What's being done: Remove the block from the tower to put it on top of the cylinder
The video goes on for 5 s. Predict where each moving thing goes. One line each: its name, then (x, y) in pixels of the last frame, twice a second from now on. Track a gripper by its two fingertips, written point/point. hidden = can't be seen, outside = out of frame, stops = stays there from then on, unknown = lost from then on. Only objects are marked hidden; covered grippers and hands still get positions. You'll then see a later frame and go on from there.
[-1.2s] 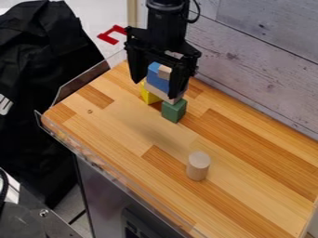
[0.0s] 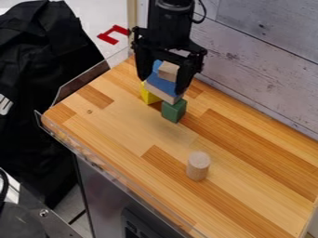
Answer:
small natural wood cube: (170, 70) (170, 70) (170, 70) (170, 70) (169, 70) (167, 69) (167, 69) (169, 70) (173, 89) (181, 119) (192, 138)
black robot gripper: (143, 79)/(179, 94) (146, 71)/(181, 83) (145, 72)/(181, 84) (146, 74)/(180, 86) (149, 74)/(180, 85) (153, 75)/(177, 83) (153, 75)/(177, 83) (154, 76)/(179, 85) (157, 94)/(182, 105) (165, 123)/(190, 135) (175, 141)/(200, 155)

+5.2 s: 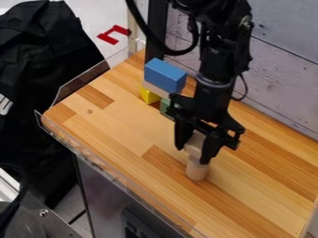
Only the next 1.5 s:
small natural wood cube: (197, 146) (201, 155) (202, 153) (202, 152)
black robot gripper: (180, 149)/(204, 163) (184, 156)/(210, 172) (182, 149)/(214, 167) (179, 143)/(217, 163)

